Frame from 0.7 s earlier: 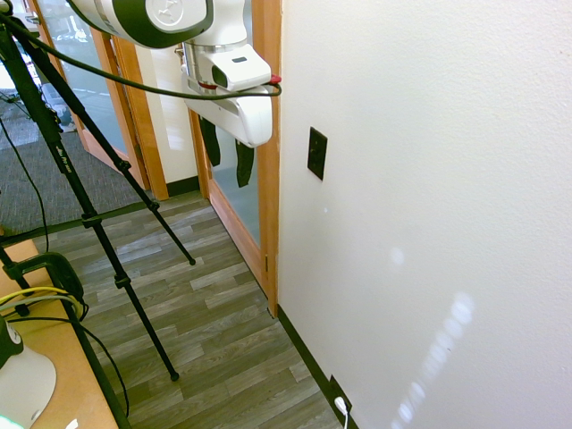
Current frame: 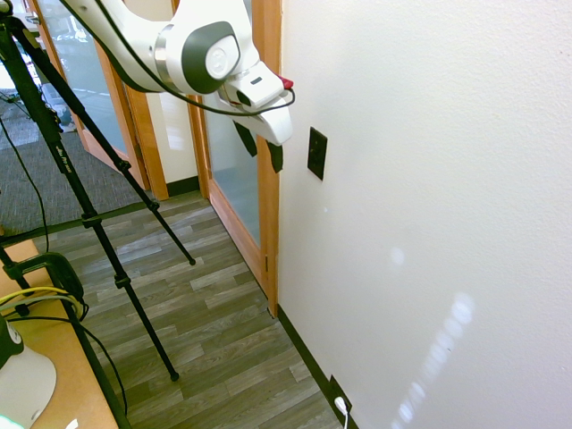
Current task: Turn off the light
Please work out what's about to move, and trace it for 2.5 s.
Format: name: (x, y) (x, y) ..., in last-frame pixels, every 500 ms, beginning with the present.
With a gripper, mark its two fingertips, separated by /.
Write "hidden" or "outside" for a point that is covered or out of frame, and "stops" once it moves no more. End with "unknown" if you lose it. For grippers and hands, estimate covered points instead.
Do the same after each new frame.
gripper: (281, 166)/(259, 153) (313, 157)/(293, 143) (321, 162)/(303, 145) (313, 156)/(302, 146) (309, 154)/(305, 150) (309, 160)/(309, 160)

